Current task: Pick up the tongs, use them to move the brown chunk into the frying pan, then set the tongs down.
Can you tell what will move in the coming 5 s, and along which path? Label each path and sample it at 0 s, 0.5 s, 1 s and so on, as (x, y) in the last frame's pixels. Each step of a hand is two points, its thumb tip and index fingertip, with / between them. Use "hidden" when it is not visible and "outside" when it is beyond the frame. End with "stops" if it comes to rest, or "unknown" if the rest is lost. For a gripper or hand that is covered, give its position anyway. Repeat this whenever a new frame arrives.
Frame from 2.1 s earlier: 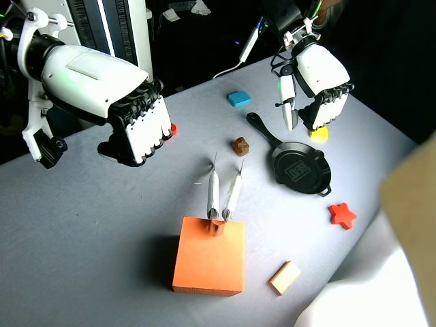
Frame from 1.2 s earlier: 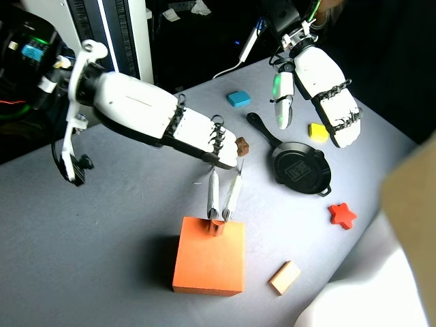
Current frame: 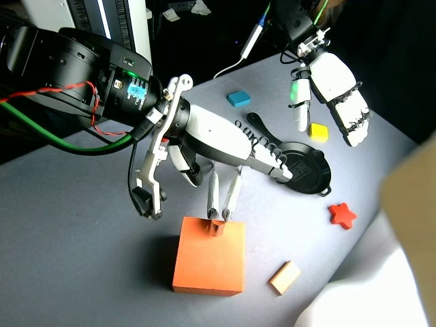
white-handled metal tongs: (223, 195) (223, 195) (223, 195) (223, 195) (223, 195) (223, 195) (223, 195) (223, 195) (219, 194) (214, 193) (214, 192)
left robot hand: (197, 183)/(285, 179) (193, 182)/(279, 184) (192, 185)/(275, 190) (192, 190)/(273, 199) (192, 196)/(272, 207) (193, 199)/(270, 214) (193, 202)/(268, 221) (194, 204)/(266, 227) (198, 209)/(253, 233) (202, 214)/(242, 237) (203, 214)/(235, 235)
right robot hand: (302, 129)/(352, 145) (302, 129)/(352, 145) (300, 129)/(350, 145) (296, 129)/(346, 146) (292, 129)/(343, 146) stops

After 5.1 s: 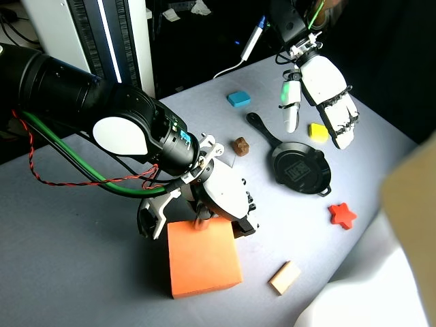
white-handled metal tongs: (214, 192) (222, 184) (223, 171) (222, 157) (220, 146) (220, 141) (222, 143) (222, 148) (223, 151) (223, 155) (222, 158)
left robot hand: (203, 214)/(234, 235) (210, 208)/(235, 225) (210, 193)/(233, 215) (208, 175)/(229, 204) (206, 163)/(226, 195) (207, 161)/(227, 190) (207, 161)/(227, 190) (206, 164)/(225, 194) (207, 167)/(226, 196) (207, 170)/(225, 197) (206, 173)/(218, 197)

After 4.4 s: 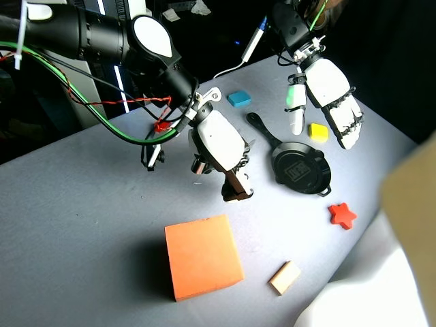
white-handled metal tongs: (223, 154) (222, 157) (221, 160) (221, 162) (221, 163) (223, 163) (223, 162) (226, 158) stops
left robot hand: (207, 170)/(227, 198) (207, 173)/(220, 197) (206, 176)/(213, 197) (206, 178)/(206, 196) (206, 178)/(206, 197) (208, 178)/(209, 198) (208, 177)/(208, 197) (211, 172)/(209, 195) (214, 169)/(210, 191) (211, 169)/(204, 179) (208, 169)/(198, 170)

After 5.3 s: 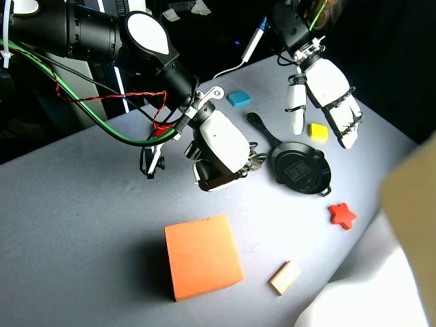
white-handled metal tongs: (226, 155) (234, 151) (261, 153) (272, 165) (278, 162) (278, 164) (279, 149) (246, 146) (220, 155) (207, 185) (200, 202)
brown chunk: (254, 162) (264, 159) hidden hidden hidden hidden hidden (299, 164) stops
left robot hand: (207, 168)/(197, 167) (214, 163)/(203, 163) (243, 165)/(234, 166) (258, 182)/(250, 183) (267, 176)/(260, 181) (266, 177)/(264, 195) (266, 161)/(275, 192) (236, 152)/(246, 180) (208, 161)/(220, 185) (185, 170)/(210, 200) (168, 167)/(202, 202)
right robot hand: (297, 133)/(347, 147) (300, 133)/(349, 147) (321, 133)/(371, 142) (325, 132)/(373, 140) (325, 132)/(373, 140) (323, 133)/(371, 141) (321, 134)/(370, 142) (299, 140)/(350, 154) (277, 139)/(328, 159) (269, 138)/(321, 159) (265, 137)/(317, 159)

